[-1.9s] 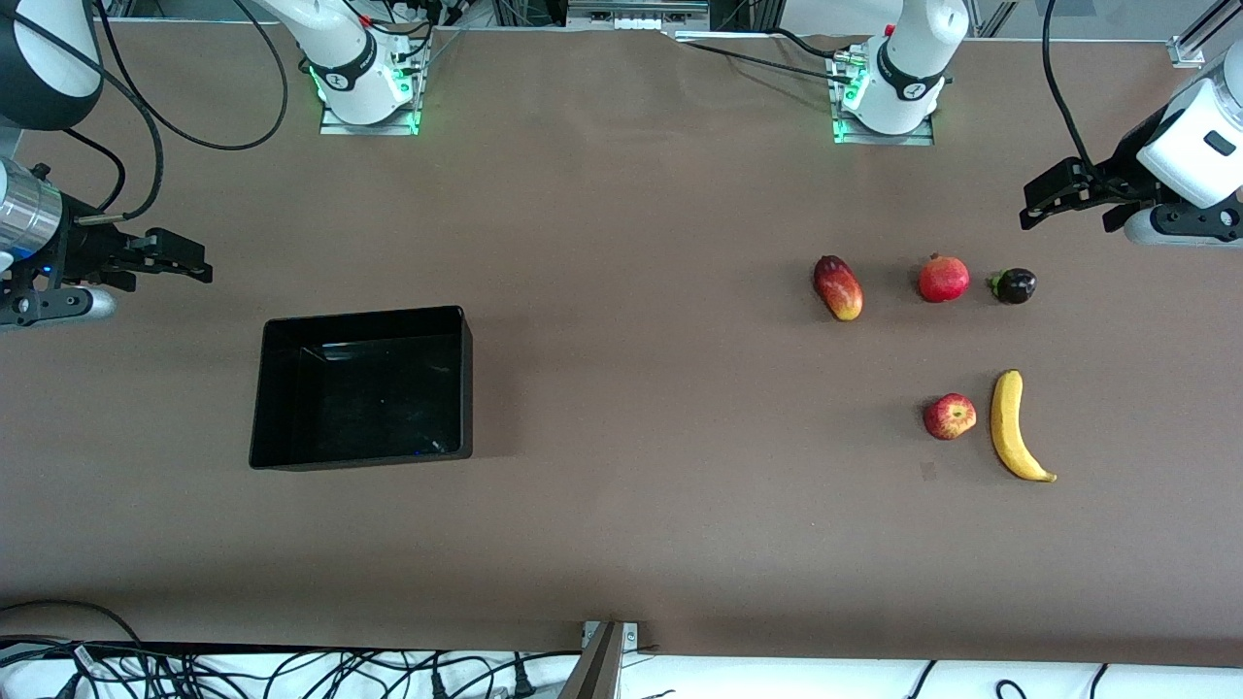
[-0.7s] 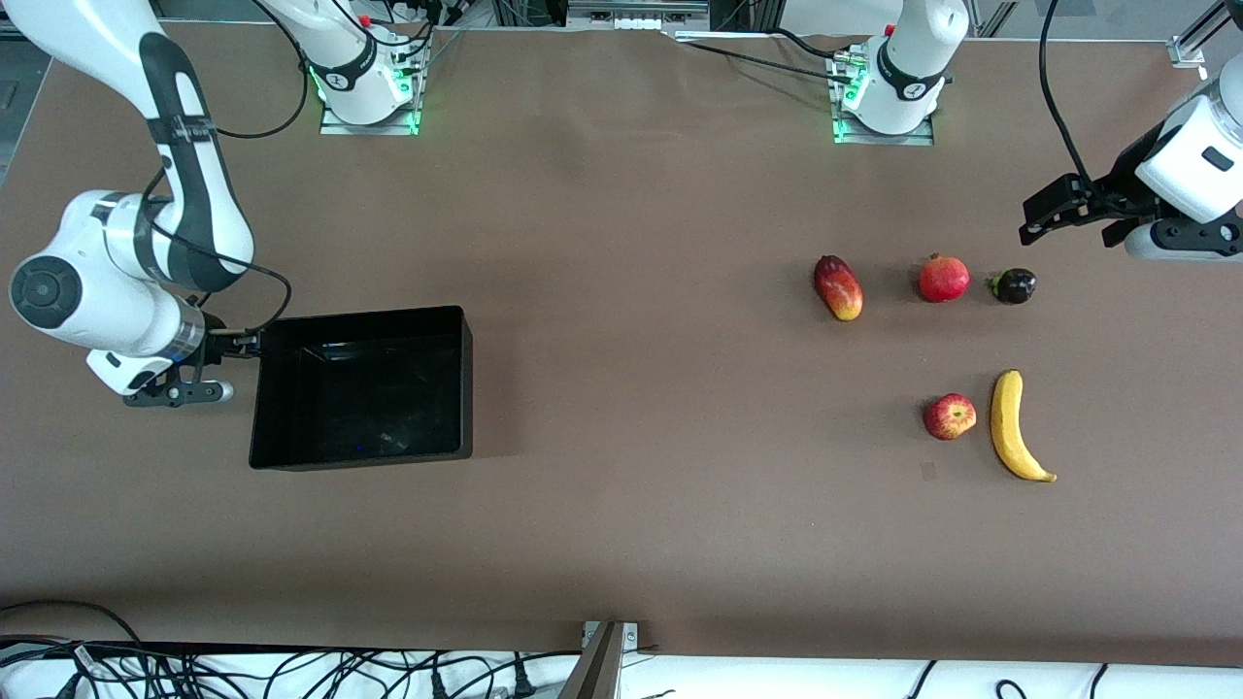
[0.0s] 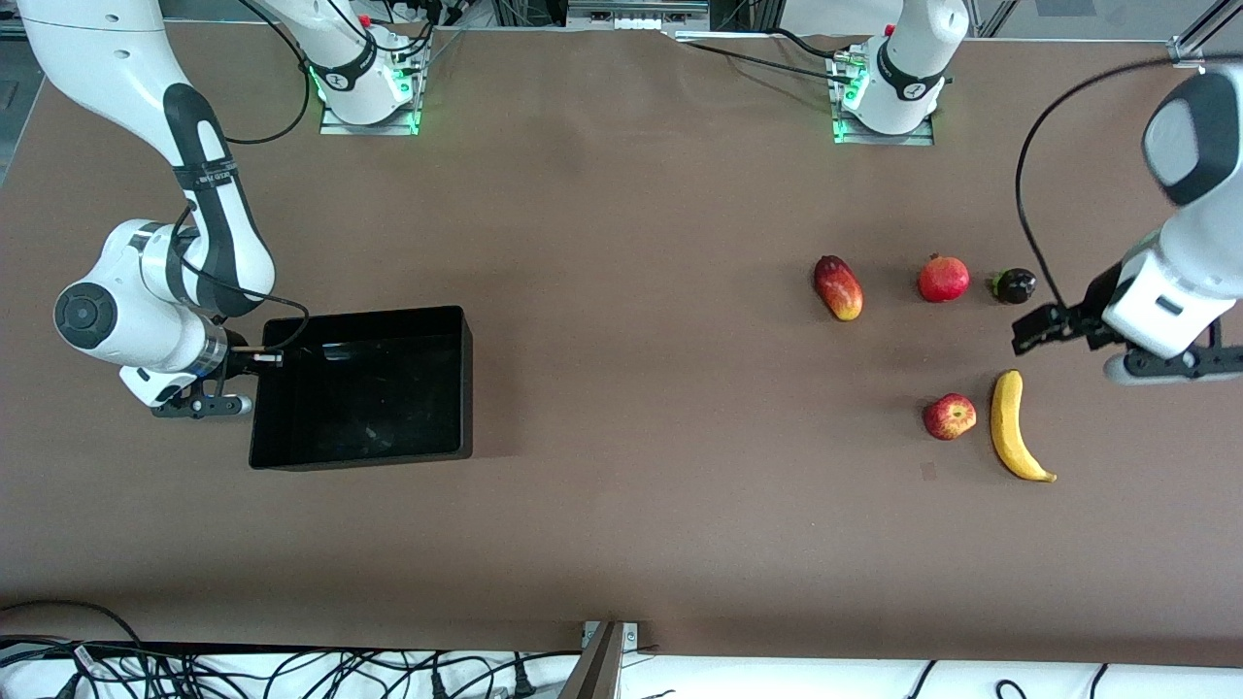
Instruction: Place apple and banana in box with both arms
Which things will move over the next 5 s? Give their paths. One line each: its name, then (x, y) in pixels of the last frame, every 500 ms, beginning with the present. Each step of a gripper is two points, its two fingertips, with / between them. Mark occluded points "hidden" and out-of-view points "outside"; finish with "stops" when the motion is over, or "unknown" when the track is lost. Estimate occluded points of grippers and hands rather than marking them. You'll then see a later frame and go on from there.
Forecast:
black box: (361, 388) (416, 382) (581, 357) (682, 353) (722, 351) stops
red-yellow apple: (950, 415) (950, 415) (950, 415) (950, 415) (950, 415) (912, 393) (842, 352) (778, 316) (745, 316) (711, 315) (684, 315)
robot's left gripper: (1017, 349)/(1086, 345) (980, 437)/(1039, 431) (955, 447)/(1010, 441) (926, 438)/(979, 434) (929, 435)/(970, 432) (926, 428)/(960, 425) (877, 376)/(914, 366) (753, 341)/(787, 329) (690, 341)/(721, 328) (675, 342)/(703, 327) (674, 344)/(716, 323)
robot's right gripper: (258, 370)/(279, 370) (299, 379)/(302, 378) (471, 348)/(474, 347) (593, 329)/(596, 329) (621, 326)/(628, 326) (563, 348)/(608, 352) (332, 321)/(396, 326) (176, 255)/(241, 258) (167, 234)/(238, 233) (143, 236)/(217, 235) (132, 237)/(208, 236)

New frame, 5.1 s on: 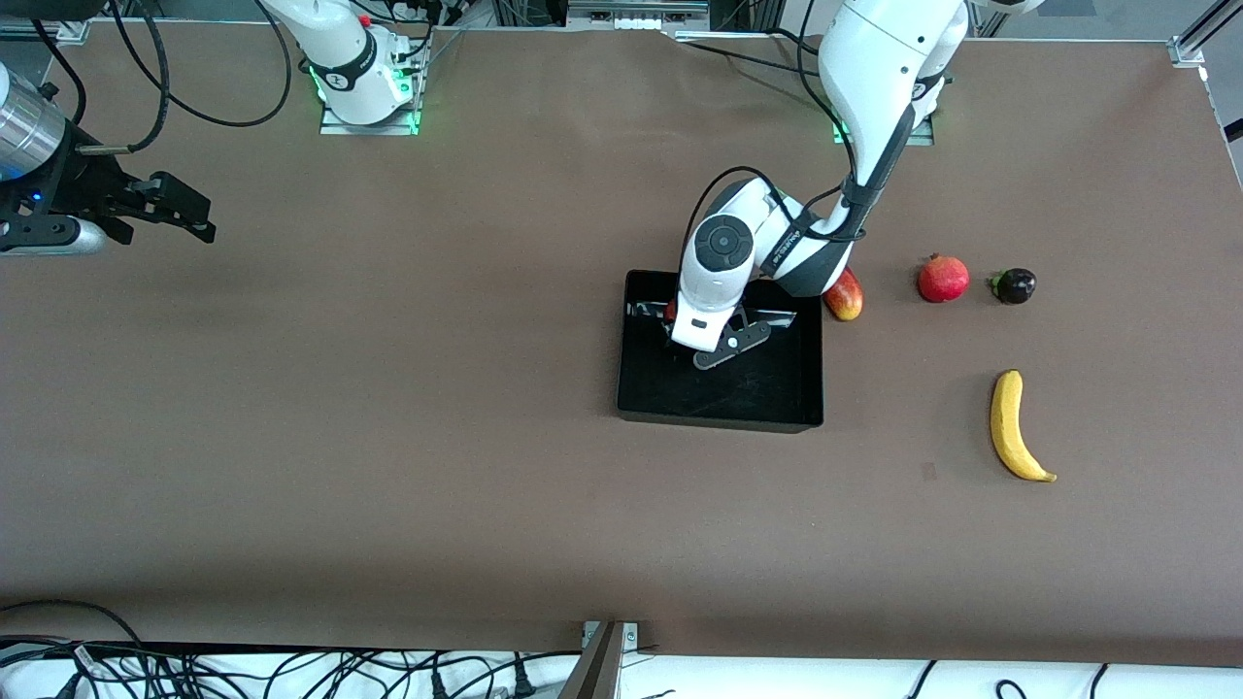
yellow banana: (1012, 431) (1012, 431) (1012, 431) (1012, 431) (1012, 431) (1016, 418) (918, 353) (835, 342) (776, 351) (767, 360) (759, 362)
robot's left gripper: (675, 342)/(718, 321) (729, 324)/(782, 301) (920, 372)/(981, 371) (1005, 413)/(1065, 424) (981, 435)/(1031, 448) (992, 424)/(1013, 429) (908, 361)/(931, 362) (779, 348)/(800, 346) (758, 372)/(778, 369) (750, 378)/(769, 375) (741, 378)/(759, 374)

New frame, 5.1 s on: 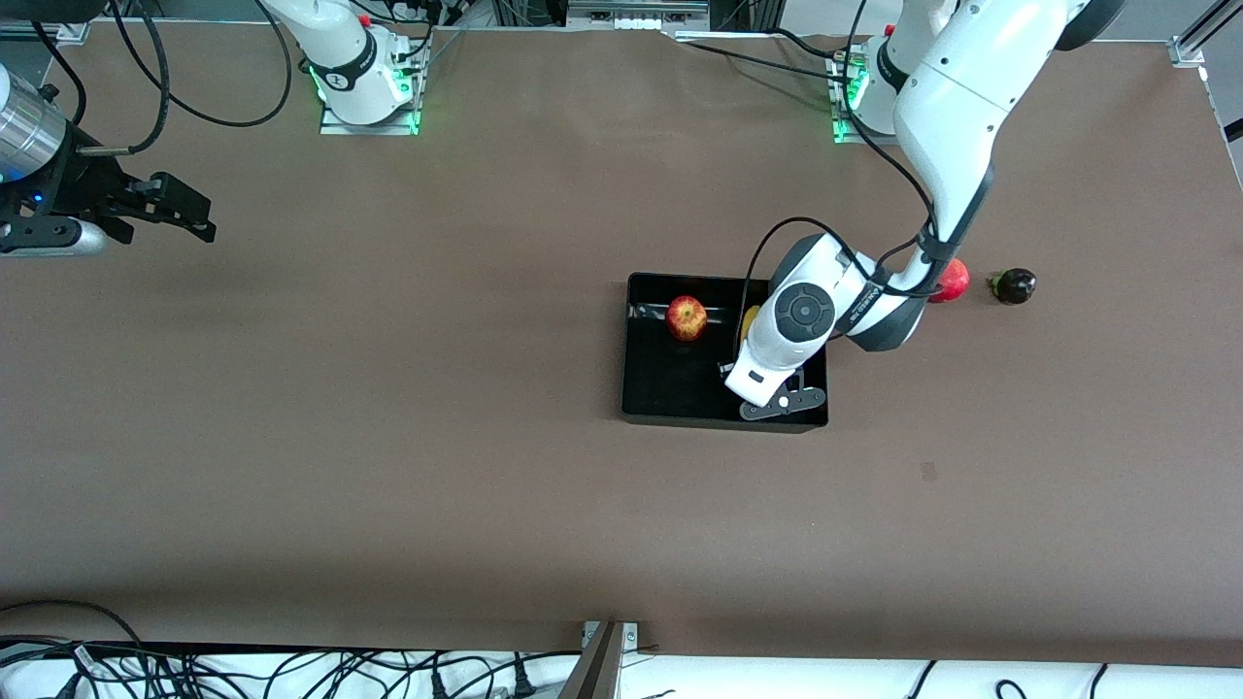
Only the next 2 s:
robot's left gripper: (739, 377)/(757, 373) (730, 375)/(762, 369) (733, 367)/(782, 356) (781, 321)/(842, 315) (962, 247)/(1036, 254)

